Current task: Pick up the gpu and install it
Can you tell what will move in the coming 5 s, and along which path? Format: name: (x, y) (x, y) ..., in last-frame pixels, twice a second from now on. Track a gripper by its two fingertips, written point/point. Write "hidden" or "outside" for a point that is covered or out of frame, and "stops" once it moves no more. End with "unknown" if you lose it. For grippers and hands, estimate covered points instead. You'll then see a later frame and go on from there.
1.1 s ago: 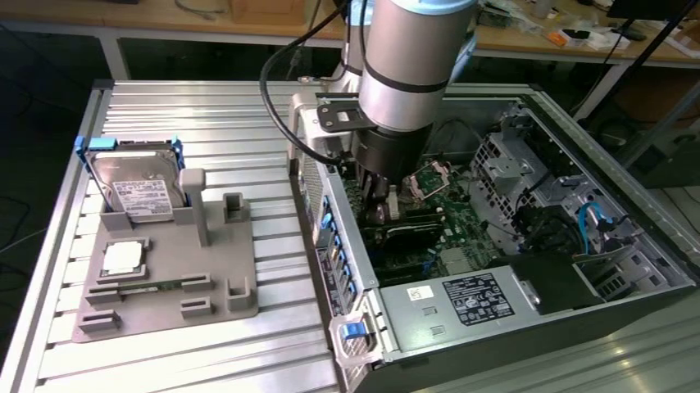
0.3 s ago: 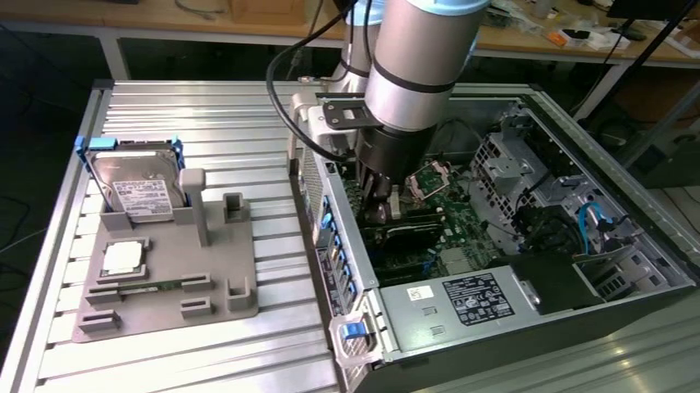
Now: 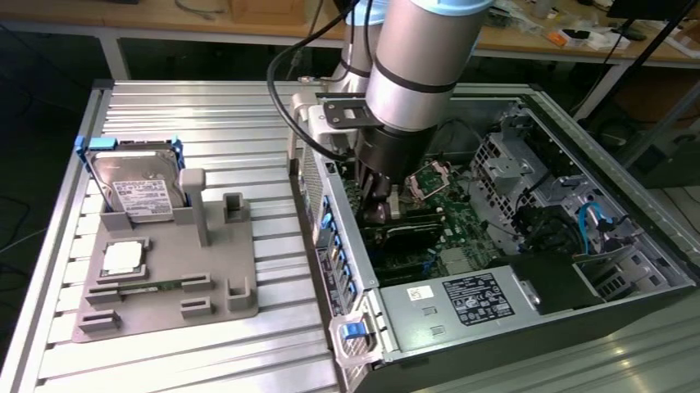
gripper: (363, 222)/(363, 223) (362, 221)/(362, 221) (361, 220)/(361, 221) (358, 219)/(358, 220) (356, 219)/(356, 219) (353, 218)/(353, 218) (351, 217)/(351, 218) (350, 217)/(350, 217) (348, 216)/(348, 217) (341, 217)/(342, 217) (341, 217)/(341, 217)

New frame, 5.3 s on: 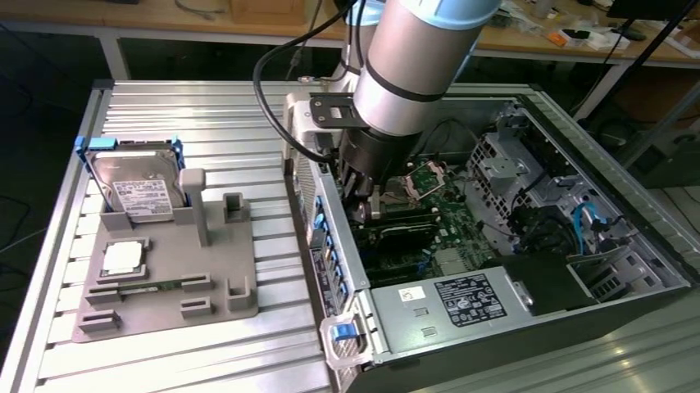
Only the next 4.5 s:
gripper: (341, 217)/(341, 217) (342, 219)/(342, 219) (343, 219)/(344, 220) (345, 219)/(345, 219) (348, 215)/(348, 216) (355, 214)/(355, 214) (359, 213)/(359, 213) (352, 211)/(352, 212) (346, 211)/(346, 212) (345, 213)/(345, 214)

